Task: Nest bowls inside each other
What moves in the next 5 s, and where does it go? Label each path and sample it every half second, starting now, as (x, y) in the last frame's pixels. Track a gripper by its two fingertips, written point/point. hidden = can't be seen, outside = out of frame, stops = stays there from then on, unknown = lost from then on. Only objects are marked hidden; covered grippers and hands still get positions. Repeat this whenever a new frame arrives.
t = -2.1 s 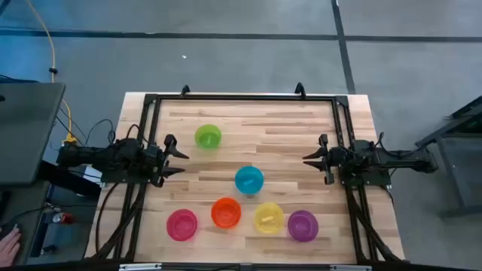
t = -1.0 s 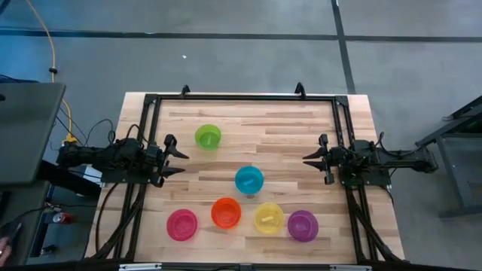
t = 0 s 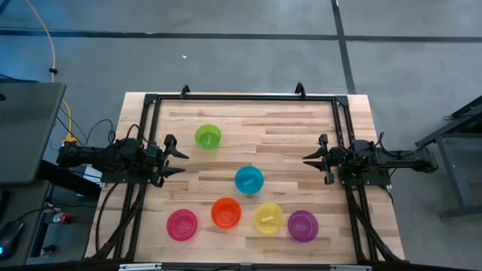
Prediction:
robot's left gripper: (189, 159)/(185, 170) (189, 159)/(185, 170) (188, 151)/(185, 162) (178, 144)/(171, 153) (177, 144)/(171, 153) (178, 141)/(172, 150) (180, 140)/(175, 148) (184, 145)/(178, 151) (190, 149)/(186, 154) (191, 147)/(188, 151) (191, 145)/(189, 150)
robot's right gripper: (303, 162)/(302, 159) (303, 162)/(302, 159) (303, 162)/(302, 159) (306, 162)/(305, 160) (306, 158)/(305, 158) (305, 158)/(304, 157) (304, 154)/(304, 153) (304, 153)/(304, 152) (303, 155)/(303, 154) (296, 152)/(295, 151) (305, 179)/(306, 177)

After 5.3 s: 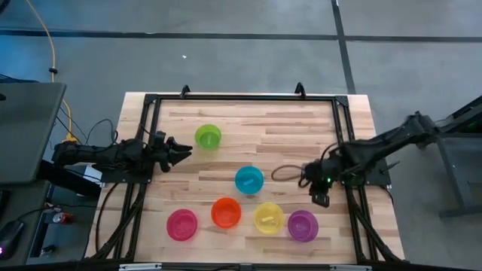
purple bowl: (303, 226) (303, 226) (303, 226) (303, 226) (303, 226) (302, 225) (300, 224) (300, 222) (294, 209) (277, 181) (255, 175)
robot's right gripper: (310, 195)/(310, 193) (309, 212)/(309, 210) (307, 213)/(308, 210) (305, 212)/(306, 208) (306, 213)/(308, 209) (306, 215)/(307, 211) (305, 211)/(305, 210) (303, 211)/(303, 211) (304, 201)/(304, 201) (287, 174)/(287, 174) (265, 168)/(265, 168)

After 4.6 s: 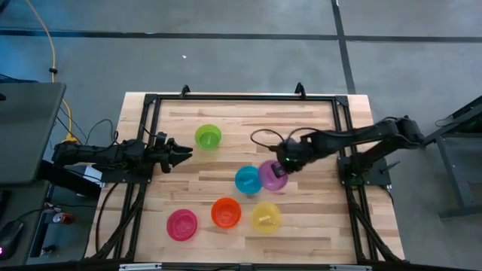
purple bowl: (273, 175) (251, 175) (249, 178) stops
robot's left gripper: (193, 150)/(192, 155) (193, 151)/(192, 155) (193, 154)/(192, 159) (193, 154)/(192, 159) (193, 154)/(192, 159) (194, 147)/(196, 150) (192, 137)/(198, 140) (197, 130)/(203, 133) stops
robot's right gripper: (283, 170)/(283, 170) (262, 170)/(262, 170) (261, 171)/(261, 171) (258, 172)/(261, 171) (257, 174)/(260, 173) (253, 170)/(257, 167) (252, 161)/(255, 157) (259, 161)/(260, 156) stops

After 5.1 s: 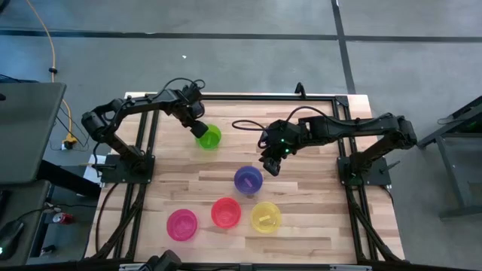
green bowl: (208, 136) (208, 136) (208, 136) (206, 135) (209, 138) (223, 149) (237, 161) (247, 174) (248, 176) stops
robot's left gripper: (196, 128)/(200, 132) (197, 127)/(201, 131) (199, 128)/(203, 132) (199, 128)/(200, 128) (202, 130)/(202, 130) (218, 139)/(218, 139) (233, 149)/(233, 149) (246, 166)/(246, 166) (246, 165)/(246, 165) (243, 163)/(243, 164) (244, 162)/(246, 167)
robot's right gripper: (260, 160)/(262, 156) (258, 160)/(260, 155) (258, 160)/(260, 155) (258, 159)/(260, 154) (263, 159)/(265, 155) (268, 147)/(269, 141) (285, 145)/(287, 140) (290, 145)/(292, 141) (292, 151)/(293, 147) stops

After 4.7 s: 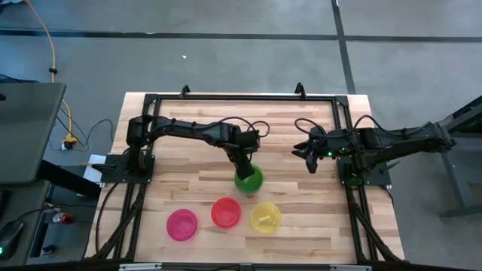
yellow bowl: (266, 217) (266, 217) (266, 217) (266, 217) (266, 217) (266, 217) (267, 218) (267, 218) (268, 219) (267, 216) (262, 207)
robot's left gripper: (244, 164)/(245, 165) (241, 161)/(244, 168) (232, 162)/(234, 171) (221, 153)/(223, 160) (216, 146)/(218, 154) (216, 147)/(218, 155) (216, 147)/(218, 155) (216, 147)/(218, 155) (216, 147)/(218, 155) (211, 149)/(212, 157) (206, 149)/(208, 157)
robot's right gripper: (291, 152)/(293, 148) (291, 160)/(293, 156) (290, 195)/(292, 192) (280, 206)/(283, 204) (277, 210)/(281, 207) (278, 214)/(282, 211) (279, 213)/(283, 210) (278, 215)/(282, 213) (280, 214)/(280, 214) (281, 213)/(281, 213) (274, 193)/(274, 193)

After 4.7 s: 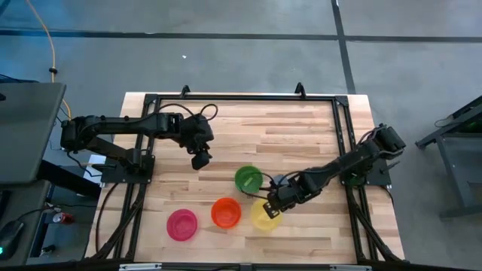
yellow bowl: (266, 215) (259, 202) (253, 189) (248, 179) stops
robot's left gripper: (209, 149)/(211, 157) (201, 152)/(204, 160) (196, 163)/(198, 171) (195, 158)/(197, 165) (195, 156)/(197, 164) (195, 156)/(197, 164) (196, 157)/(199, 164) (203, 176)/(203, 183) (215, 195)/(216, 202) (220, 198)/(224, 204) (220, 198)/(220, 199)
robot's right gripper: (278, 206)/(278, 206) (270, 183)/(270, 183) (264, 165)/(264, 165) (260, 173)/(260, 173) (262, 174)/(262, 174) (261, 176)/(261, 176) (257, 177)/(262, 175) (256, 162)/(260, 157) (266, 159)/(269, 152) (277, 158)/(279, 151) (281, 160)/(283, 152)

